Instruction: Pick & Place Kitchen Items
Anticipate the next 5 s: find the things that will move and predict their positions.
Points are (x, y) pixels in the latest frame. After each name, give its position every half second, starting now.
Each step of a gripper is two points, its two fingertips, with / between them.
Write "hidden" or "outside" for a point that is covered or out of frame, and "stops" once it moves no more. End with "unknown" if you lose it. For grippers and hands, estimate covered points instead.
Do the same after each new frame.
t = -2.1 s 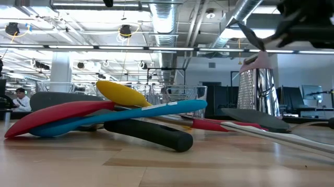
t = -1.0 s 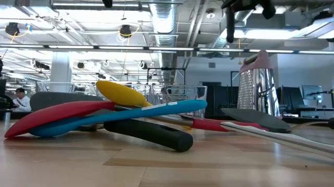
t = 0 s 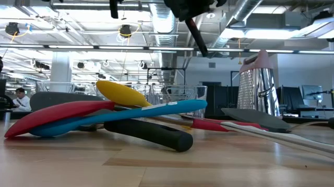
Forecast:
gray turner with black handle: (192, 24) (193, 25) (190, 25) (189, 25) (189, 25) (189, 25) (190, 24) (192, 23) (182, 21) (160, 23) (138, 35)
robot's left gripper: outside outside outside (155, 3)/outside (167, 2)/outside outside (174, 0)/outside outside (172, 1)/(172, 1) (151, 3)/(151, 3) (137, 23)/(137, 23)
robot's right gripper: (181, 20)/(184, 19) (185, 24)/(188, 22) (182, 24)/(185, 23) (181, 24)/(184, 23) (181, 24)/(184, 23) (181, 24)/(184, 24) (181, 24)/(184, 23) (180, 24)/(185, 23) (186, 5)/(195, 1) outside outside

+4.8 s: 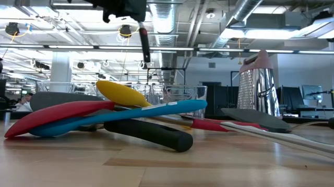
gray turner with black handle: (141, 27) (134, 48) (128, 69) (121, 89) (121, 94) (123, 98) stops
robot's left gripper: (139, 13)/(139, 13) (136, 43)/(136, 43) (141, 69)/(141, 69) (130, 85)/(130, 85) (129, 85)/(131, 83) (131, 56)/(134, 53) (123, 4)/(123, 3) outside outside outside outside
robot's right gripper: outside outside outside outside outside outside outside (239, 9)/(239, 9) (265, 29)/(265, 29) (286, 50)/(286, 50) (294, 61)/(294, 62)

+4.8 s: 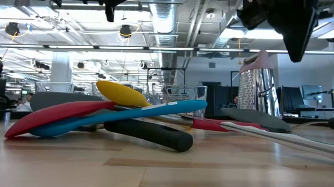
gray spoon with black handle: (290, 122) (290, 122) (290, 122) (290, 122) (290, 122) (287, 122) (285, 107) (277, 70) (259, 47) (238, 39) (218, 31)
red serving spoon: (129, 116) (129, 116) (129, 116) (129, 116) (129, 116) (125, 116) (122, 116) stops
robot's left gripper: outside outside outside outside outside outside outside outside outside (148, 1)/outside outside
robot's right gripper: (294, 63)/(295, 64) (310, 54)/(310, 56) outside outside outside outside outside (297, 75)/(301, 77) (268, 60)/(273, 61) (228, 36)/(233, 36) (206, 33)/(212, 32)

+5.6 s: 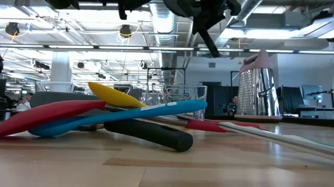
gray spoon with black handle: (193, 22) (193, 22) (193, 22) (187, 22) (173, 22) (158, 22) (143, 33) (131, 51) (129, 70) (129, 85) (129, 89)
robot's left gripper: outside (165, 0)/outside (176, 5)/outside (176, 3)/(176, 2) (175, 3)/(176, 3) (156, 1)/(156, 1) (140, 19)/(140, 19) (134, 37)/(134, 37) (129, 58)/(129, 58) (136, 72)/(136, 72) (132, 72)/(135, 71)
robot's right gripper: (194, 34)/(200, 34) (194, 35)/(200, 34) (194, 35)/(200, 34) (194, 35)/(200, 34) (189, 40)/(202, 39) (207, 19)/(215, 19) (222, 0)/(222, 0) outside outside stops

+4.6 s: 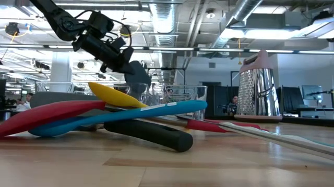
gray spoon with black handle: (129, 87) (128, 89) (128, 94) (128, 99) stops
robot's left gripper: (134, 73)/(134, 73) (132, 66)/(136, 65) (123, 26)/(126, 23) outside outside outside outside outside outside outside outside
robot's right gripper: outside outside outside outside outside outside outside outside (238, 22)/(238, 22) (223, 77)/(223, 77) (222, 88)/(222, 88)

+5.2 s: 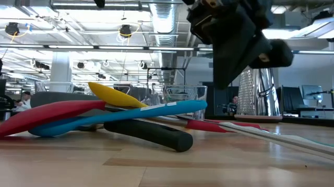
utensil with white and teal handle: (270, 137) (270, 137) (270, 137) (270, 137) (270, 136) (269, 126) (265, 81) (238, 28) (207, 3) (192, 8) (192, 10)
robot's right gripper: (218, 89)/(218, 89) (243, 76)/(243, 76) (230, 71)/(240, 78) (228, 107)/(245, 112) (229, 144)/(244, 145) (237, 144)/(239, 144) (235, 101)/(236, 101) (218, 42)/(219, 43) (188, 2)/(189, 3) (185, 4)/(186, 5) (183, 7)/(184, 7)

